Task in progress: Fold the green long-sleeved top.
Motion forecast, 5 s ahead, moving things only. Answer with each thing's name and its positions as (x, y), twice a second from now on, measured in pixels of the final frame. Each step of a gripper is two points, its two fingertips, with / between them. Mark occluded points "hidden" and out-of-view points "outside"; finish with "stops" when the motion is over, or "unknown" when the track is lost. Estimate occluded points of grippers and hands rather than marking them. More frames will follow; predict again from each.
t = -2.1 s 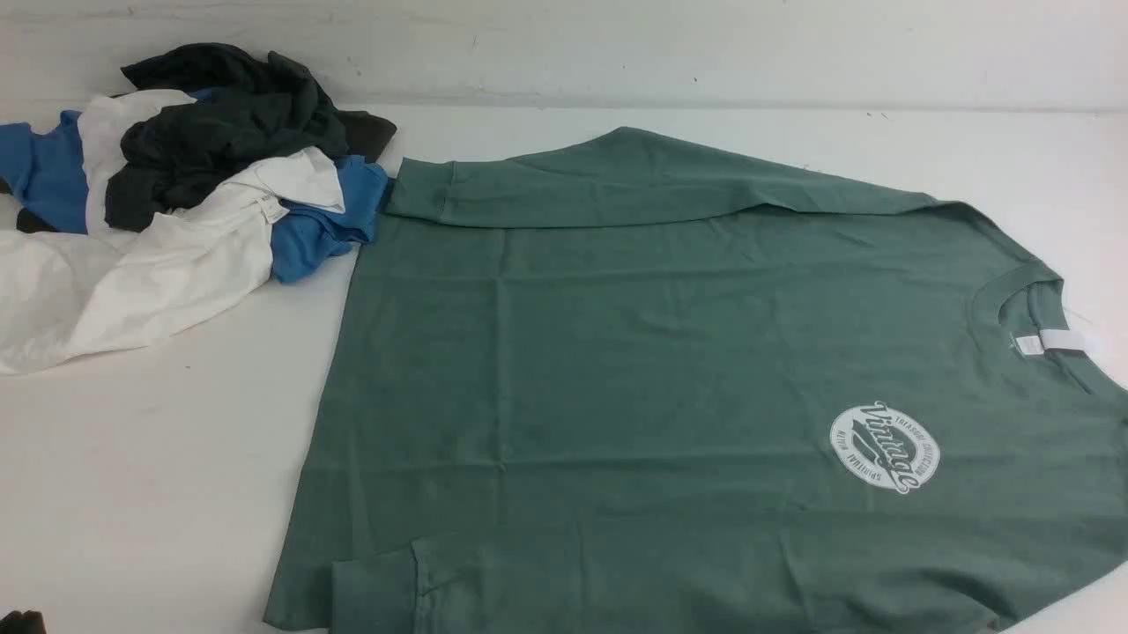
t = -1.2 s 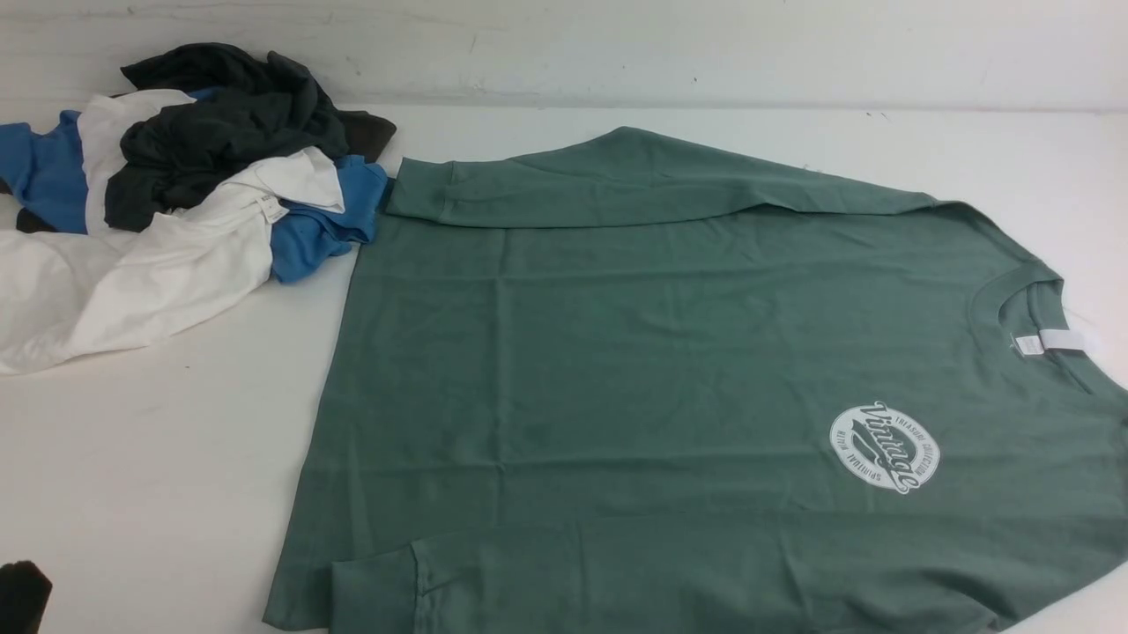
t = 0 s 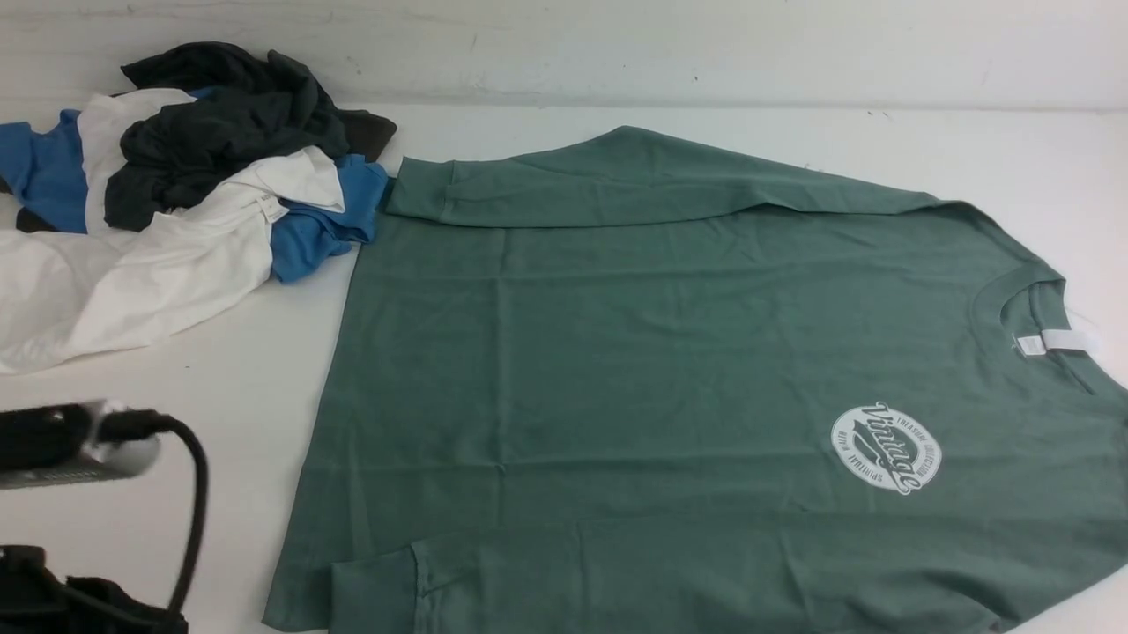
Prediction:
green long-sleeved top: (698, 405) (698, 405) (698, 405) (698, 405) (697, 404) (695, 400) (686, 391) (679, 386) stops
robot's left gripper: outside (254, 602)/(254, 602) (317, 587)/(319, 588) (328, 582)/(382, 593) (363, 597)/(370, 599) (378, 432)/(386, 433) (435, 206)/(442, 208) (428, 259)/(434, 261) (409, 231)/(420, 235) (385, 225)/(429, 239) (363, 197)/(406, 193)
robot's right gripper: outside (1096, 480)/(1097, 480) (1124, 565)/(1125, 564) (1106, 560)/(1106, 560) (1100, 558)/(1101, 558) (1099, 546)/(1100, 546) (1099, 529)/(1099, 529) stops

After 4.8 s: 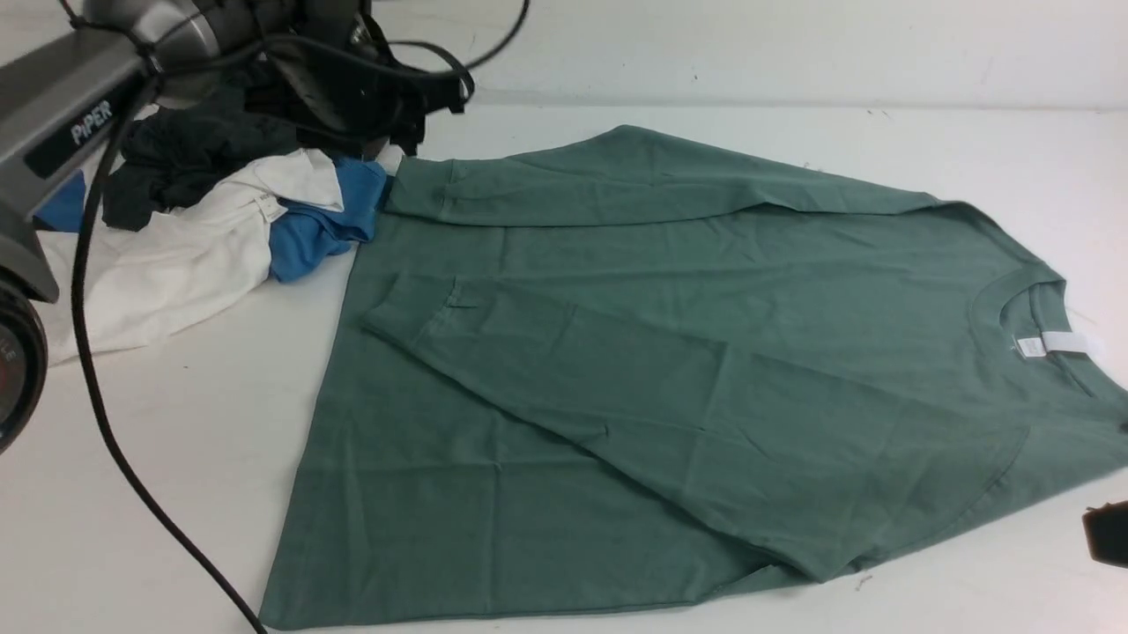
green long-sleeved top: (677, 382) (677, 382) (678, 383) (680, 384) (699, 412) (730, 460) (747, 484) (754, 493) stops
robot's left gripper: (376, 147)/(422, 143) (391, 234)/(394, 235) (272, 481)/(272, 481) (232, 591)/(232, 591) (220, 543)/(220, 543) (233, 528)/(233, 528) (351, 360)/(351, 360) (446, 251)/(455, 251) (432, 286)/(477, 289) (449, 289)/(479, 291) (444, 259)/(447, 259)
robot's right gripper: (1091, 528)/(1092, 528) (1023, 510)/(1024, 510) (844, 449)/(845, 448) (824, 512)/(825, 511) (858, 598)/(859, 597) outside outside outside stops

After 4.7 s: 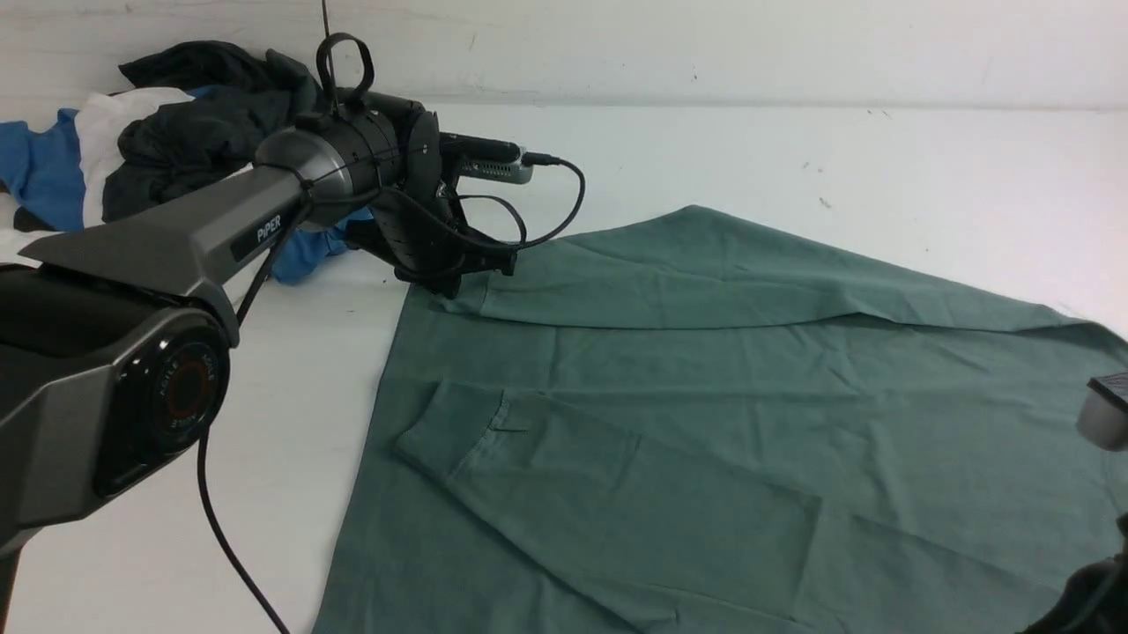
green long-sleeved top: (754, 493) (754, 496) (753, 504) (751, 512) (751, 514) (751, 514) (751, 514) (751, 514) (751, 514) (740, 521) (728, 524)
robot's left gripper: (460, 290)/(464, 291) (424, 247)/(427, 248) (405, 359)/(408, 360) (367, 515)/(371, 516) (341, 521)/(384, 529) outside outside outside outside outside outside
robot's right gripper: outside (1085, 594)/(1086, 594) outside (1099, 516)/(1100, 516) (1095, 517)/(1096, 517) (1071, 525)/(1072, 524) (1069, 525)/(1070, 525) (1053, 530)/(1054, 530) (1051, 530)/(1052, 530) (1009, 614)/(1010, 613) outside

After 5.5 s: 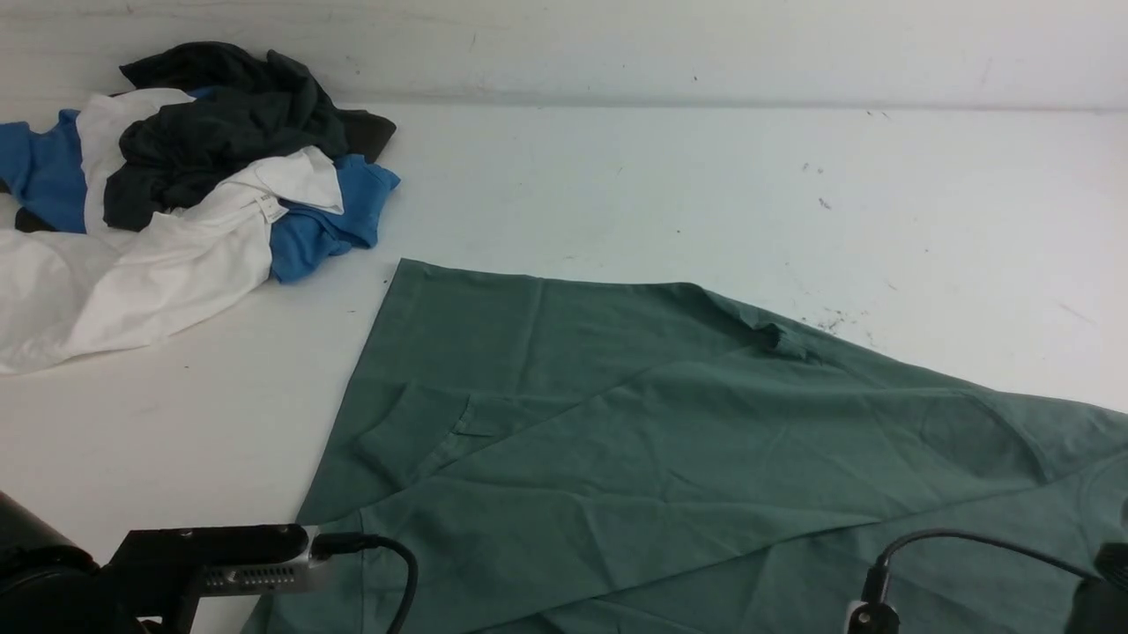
green long-sleeved top: (726, 525) (726, 521) (691, 416) (689, 372) (710, 381) (710, 384) (710, 384) (710, 384) (710, 376) (710, 366) (694, 376)
robot's left gripper: outside outside (284, 260)/(288, 259) (393, 175)/(397, 174) (398, 235)/(406, 233) (398, 176)/(432, 170) (597, 306)/(597, 306) (586, 338)/(586, 338) (582, 284)/(582, 284) (499, 272)/(499, 272) (485, 352)/(485, 352)
robot's right gripper: outside outside (958, 406)/(962, 401) (893, 307)/(897, 304) (835, 325)/(844, 320) (851, 316)/(903, 302) (885, 310)/(886, 310) (884, 311)/(884, 311) (861, 316)/(861, 316) (885, 381)/(886, 381) (1063, 471)/(1063, 471)

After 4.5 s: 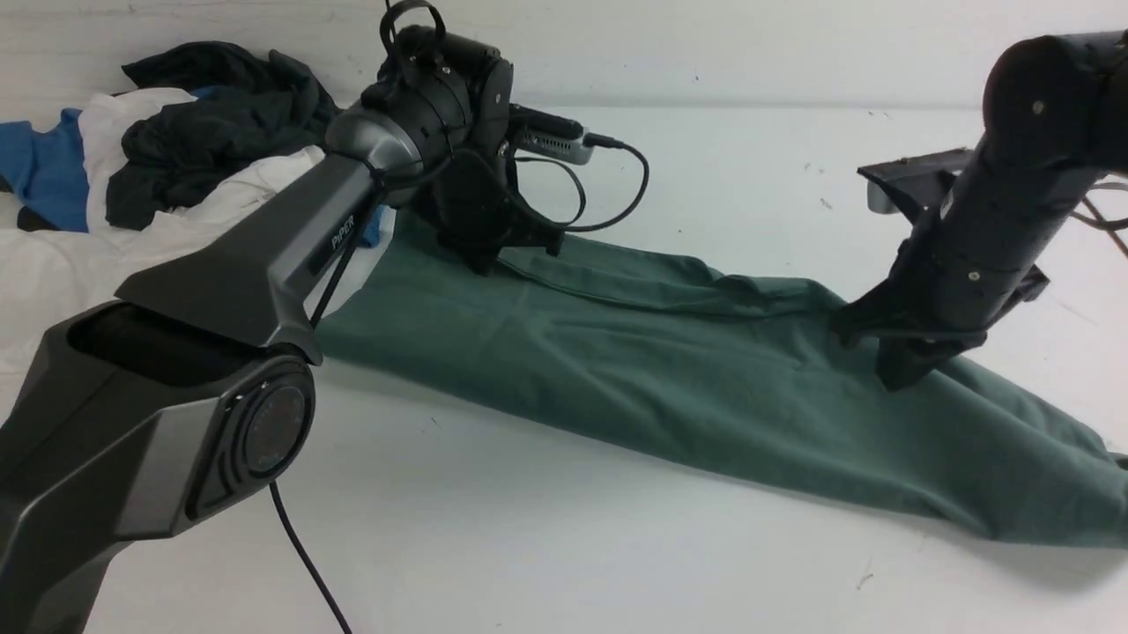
green long-sleeved top: (710, 366) (694, 376) (671, 391) (626, 426) (626, 426) (626, 426) (626, 426) (631, 427) (651, 427) (670, 424) (670, 424)
robot's left gripper: (499, 272)/(499, 272) (485, 352)/(485, 352) (422, 405)/(422, 405) (338, 483)/(338, 483) (366, 474)/(366, 474) (360, 472)/(360, 472) (359, 473)/(359, 473) (355, 478)/(355, 478) (355, 479)/(355, 479) (350, 486)/(350, 486) (369, 416)/(369, 416)
robot's right gripper: (885, 381)/(886, 381) (1063, 471)/(1063, 471) outside outside (1000, 400)/(1053, 408) (1008, 395)/(1011, 395) (1014, 380)/(1024, 380) (958, 409)/(993, 413) (1013, 350)/(1017, 350) (1035, 370)/(1051, 369) (1079, 268)/outside

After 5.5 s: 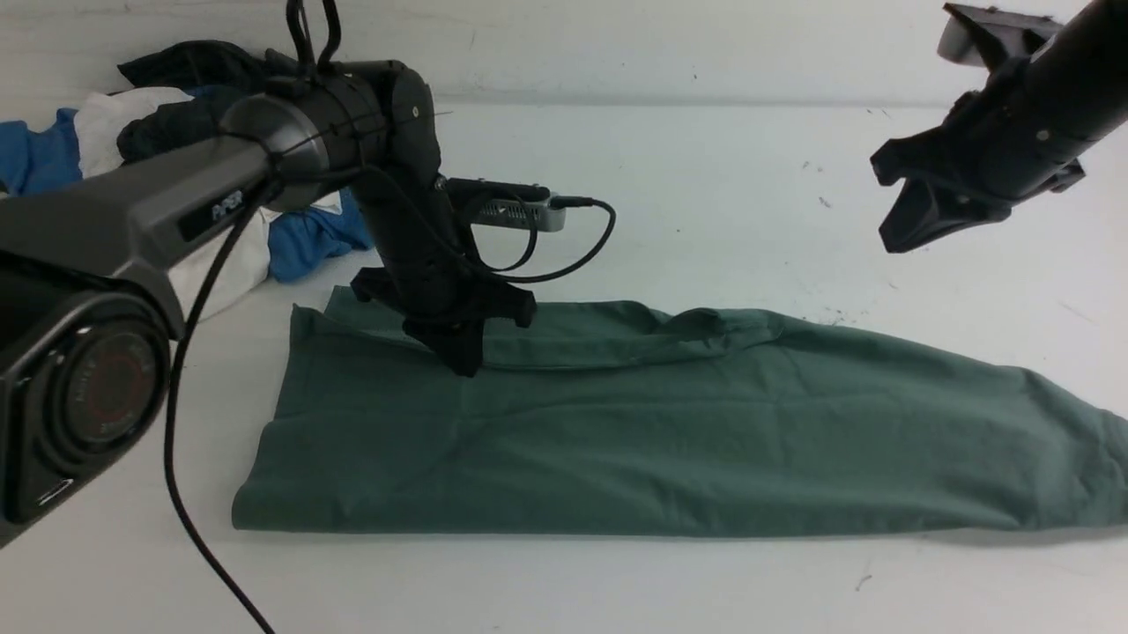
green long-sleeved top: (670, 424) (665, 419) (663, 415) (663, 414) (662, 412) (659, 409) (659, 409) (660, 409) (667, 410) (686, 420) (702, 432)
robot's left gripper: (479, 376)/(479, 376) (472, 379)/(472, 379) (496, 305)/(496, 305) (475, 301)/(475, 301) (471, 323)/(471, 323) (433, 348)/(433, 348) (384, 480)/(384, 480) (386, 499)/(386, 499) (382, 506)/(382, 506) (385, 508)/(385, 508) (384, 515)/(384, 515)
robot's right gripper: (886, 242)/(886, 242) (857, 246)/(858, 246) (829, 318)/(829, 318) (828, 332)/(828, 332) (718, 365)/(718, 365) (732, 232)/(732, 232) (1003, 326)/(1003, 326) (1126, 425)/outside (1104, 474)/(1126, 482) outside outside

